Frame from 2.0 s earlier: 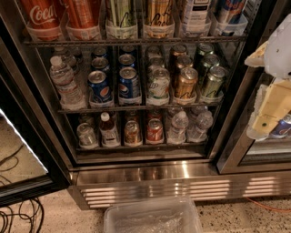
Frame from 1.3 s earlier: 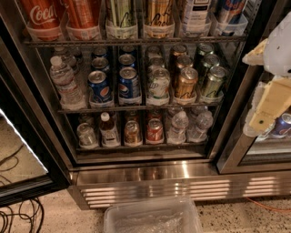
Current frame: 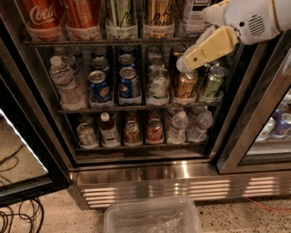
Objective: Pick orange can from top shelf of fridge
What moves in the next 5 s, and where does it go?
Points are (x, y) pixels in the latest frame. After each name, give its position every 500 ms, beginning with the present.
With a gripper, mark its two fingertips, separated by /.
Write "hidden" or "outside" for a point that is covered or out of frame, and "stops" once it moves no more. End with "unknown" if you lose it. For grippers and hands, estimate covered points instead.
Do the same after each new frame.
robot gripper: (181, 66)/(203, 14) (172, 70)/(199, 17) (151, 79)/(191, 25) (127, 80)/(173, 39) (119, 81)/(167, 43) (110, 78)/(164, 42) (110, 67)/(176, 26) (116, 59)/(189, 17) (123, 50)/(202, 7) (125, 40)/(207, 0) (117, 36)/(198, 1)

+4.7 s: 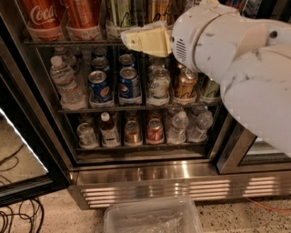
robot gripper: (123, 36)/(205, 0) (115, 36)/(194, 1) (108, 35)/(188, 2) (113, 30)/(187, 3) (116, 25)/(183, 1) (123, 23)/(183, 1) (129, 27)/(188, 4) (127, 28)/(183, 4) (116, 21)/(171, 1) (110, 13)/(166, 0) (113, 10)/(170, 0)

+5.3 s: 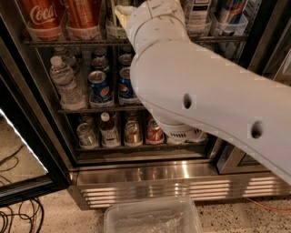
robot gripper: (116, 9)/(174, 0) (115, 12)/(171, 0) (113, 15)/(169, 0) (123, 15)/(174, 0) (124, 18)/(174, 1) (125, 18)/(172, 1) (128, 14)/(170, 0) (129, 13)/(172, 0) (133, 8)/(175, 0) stops

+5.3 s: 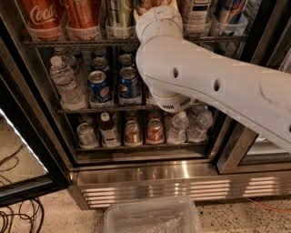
orange LaCroix can: (155, 13) (155, 9) (155, 5) hidden hidden (145, 2) (147, 2) (140, 2) (139, 1) (139, 1) (133, 10)
robot gripper: (135, 8)/(173, 0) (135, 4)/(173, 0) (135, 0)/(173, 0) (135, 0)/(174, 0) (135, 0)/(173, 0) (130, 0)/(167, 0) (129, 0)/(166, 0) (121, 0)/(158, 0) (120, 0)/(157, 0) (120, 0)/(157, 0) (113, 6)/(151, 3)

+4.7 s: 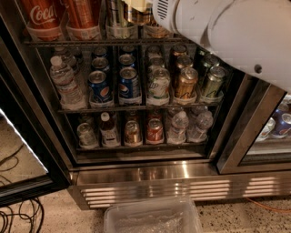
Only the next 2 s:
orange LaCroix can: (139, 1) (130, 15) (128, 31) (113, 37) (100, 35)
robot gripper: (120, 0)/(157, 0) (109, 9)/(148, 4) (103, 28)/(146, 19) (85, 37)/(132, 26) (71, 35)/(121, 24)

